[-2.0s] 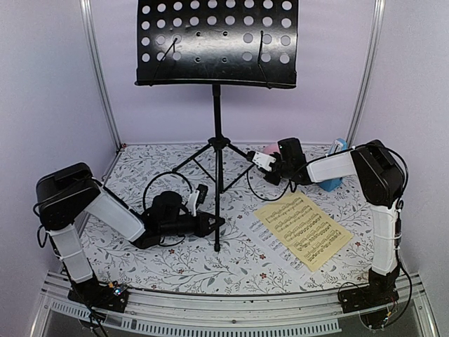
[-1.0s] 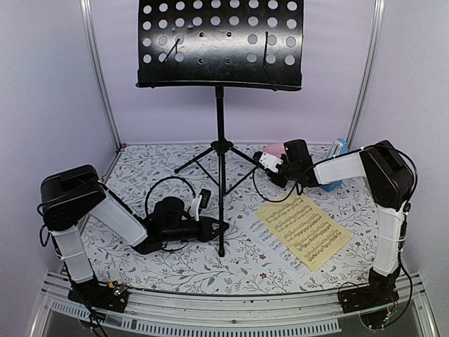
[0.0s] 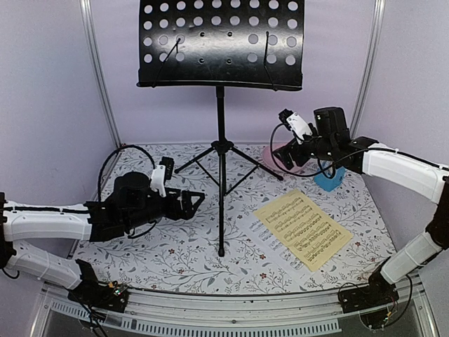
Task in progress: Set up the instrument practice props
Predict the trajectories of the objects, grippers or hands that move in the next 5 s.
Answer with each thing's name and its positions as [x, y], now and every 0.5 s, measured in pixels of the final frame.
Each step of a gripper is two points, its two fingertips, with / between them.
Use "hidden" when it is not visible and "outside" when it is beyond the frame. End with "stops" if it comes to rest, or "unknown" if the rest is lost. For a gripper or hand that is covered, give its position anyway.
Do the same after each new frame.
yellow sheet music: [303, 228] [303, 228] [303, 228] [303, 228] [303, 228] [311, 221] [325, 209] [339, 198] [324, 203] [309, 206] [300, 195]
robot's left gripper: [181, 193]/[204, 197] [212, 198]/[234, 213] [230, 202]/[252, 219] [227, 199]/[250, 216] [225, 195]/[249, 212] [222, 193]/[245, 209] [233, 176]/[255, 195] [257, 171]/[274, 194] [273, 166]/[281, 195] [275, 168]/[280, 199] [283, 187]/[285, 204]
robot's right gripper: [274, 153]/[294, 136] [312, 191]/[333, 195] [341, 215]/[355, 234] [341, 230]/[351, 249] [343, 229]/[348, 244] [345, 233]/[346, 237] [359, 180]/[359, 180] [356, 163]/[356, 163] [329, 162]/[329, 162] [320, 169]/[320, 169] [313, 177]/[313, 177]

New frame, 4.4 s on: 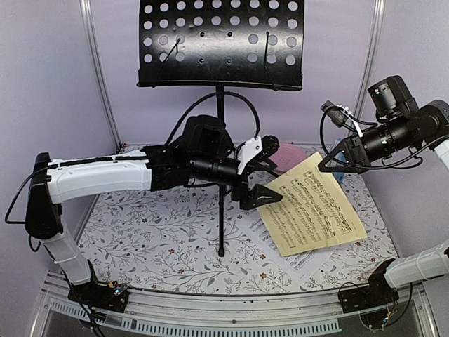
yellow sheet music: [311, 208] [301, 197] [291, 186] [281, 175] [264, 169] [251, 171] [250, 163] [255, 156] [259, 130] [258, 97] [245, 61]
robot's left gripper: [275, 168]/[280, 198] [282, 185]/[284, 204] [282, 199]/[282, 199] [257, 166]/[257, 166] [240, 149]/[240, 149] [229, 146]/[229, 146] [223, 138]/[223, 138] [224, 144]/[224, 144] [228, 147]/[228, 147] [185, 97]/[192, 100] [145, 50]/[161, 54]
robot's right gripper: [320, 168]/[320, 168] [315, 177]/[315, 177] [311, 173]/[312, 169] [350, 120]/[353, 111] [322, 167]/[328, 154] [314, 188]/[320, 173] [304, 188]/[311, 172] [297, 148]/[300, 139] [291, 131]/[291, 131] [300, 70]/[300, 70] [277, 19]/[277, 19]

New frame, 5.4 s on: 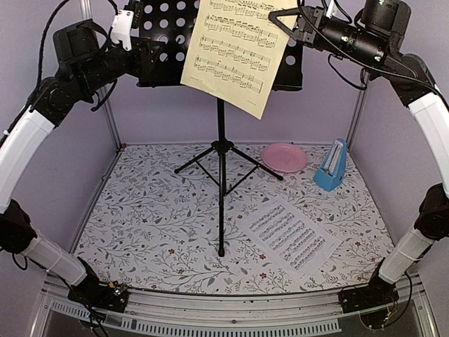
yellow sheet music: [238, 41] [238, 34] [236, 33] [236, 32] [236, 29] [236, 29] [237, 25] [233, 22] [233, 20] stops
robot's left gripper: [152, 43]/[164, 46] [166, 49]/[174, 52] [169, 50]/[173, 51] [173, 50]/[173, 50] [161, 44]/[170, 47] [166, 53]/[172, 55] [171, 52]/[172, 53] stops
robot's right gripper: [270, 17]/[270, 17] [268, 12]/[268, 12] [264, 13]/[264, 13] [267, 12]/[267, 12] [266, 10]/[266, 10] [266, 10]/[266, 10] [267, 6]/[267, 6] [267, 5]/[267, 5] [254, 9]/[254, 9] [265, 8]/[265, 8] outside

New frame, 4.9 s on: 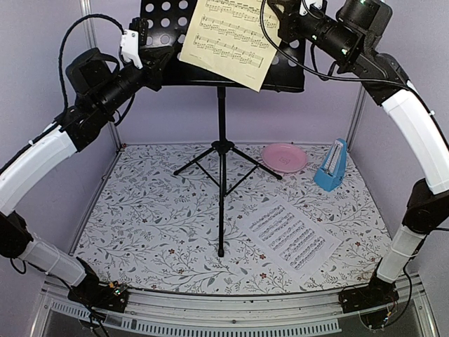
yellow sheet music: [236, 18] [210, 22] [199, 23] [188, 24] [181, 27] [174, 30] [171, 34] [168, 47] [169, 39] [170, 33] [170, 37]
robot's left gripper: [171, 49]/[172, 50] [173, 49]/[174, 50] [174, 50]/[175, 50] [175, 50]/[176, 51] [175, 50]/[176, 51] [175, 50]/[176, 51] [171, 48]/[181, 52] [154, 40]/[170, 45] outside [146, 10]/[168, 11] [127, 17]/[151, 16]
robot's right gripper: [269, 1]/[269, 1] [238, 7]/[238, 7] [223, 8]/[223, 8] [213, 10]/[213, 10] [207, 14]/[207, 14] [202, 18]/[202, 18] [197, 20]/[209, 10] [194, 23]/[214, 6] [198, 19]/[223, 2] [204, 14]/outside [207, 17]/[233, 2]

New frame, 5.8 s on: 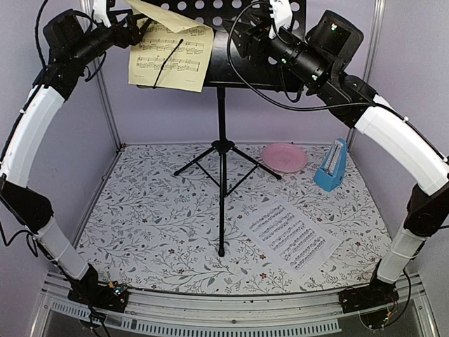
yellow sheet music: [170, 44] [170, 44] [171, 38] [170, 31] [163, 30] [160, 34] [159, 42] [160, 35] [162, 29] stops
robot's left gripper: [132, 13]/[152, 16] [130, 7]/[146, 10] [138, 5]/[142, 6] [135, 14]/[135, 14] [124, 13]/[124, 13] [117, 15]/[130, 13] [105, 8]/[125, 4] [122, 9]/[142, 5] [126, 1]/outside [125, 7]/[142, 3] [108, 8]/[128, 2]
robot's right gripper: [224, 23]/[244, 12] [223, 29]/[233, 22] [208, 45]/[217, 38] [208, 44]/[218, 38] [209, 44]/[218, 38] [207, 44]/[224, 33] [221, 48]/[242, 35] [223, 53]/[244, 41] [223, 41]/[245, 29] [219, 45]/[241, 33] [219, 47]/[241, 35]

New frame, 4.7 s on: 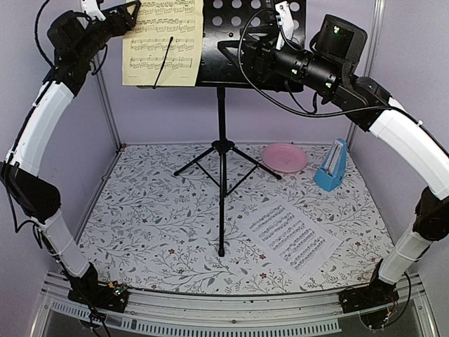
white sheet music: [289, 237] [289, 237] [289, 237] [289, 237] [289, 237] [289, 237] [288, 237] [291, 229] [312, 206] [327, 194] [318, 207]
robot's left gripper: [121, 8]/[139, 3] [102, 14]/[122, 8] [110, 84]/[130, 83] [154, 156]/[170, 166] [180, 174]/[195, 187] [190, 172]/[206, 186] [197, 167]/[213, 182] [202, 165]/[219, 180] [233, 152]/[244, 171] [253, 160]/[260, 184] [268, 171]/[272, 195]
robot's right gripper: [219, 45]/[241, 33] [220, 53]/[240, 40] [249, 119]/[258, 105] [280, 207]/[292, 205] [323, 220]/[334, 235] [332, 230]/[343, 248] [333, 232]/[338, 246] [335, 227]/[335, 227] [349, 155]/[349, 155] [345, 154]/[345, 154] [327, 171]/[327, 171]

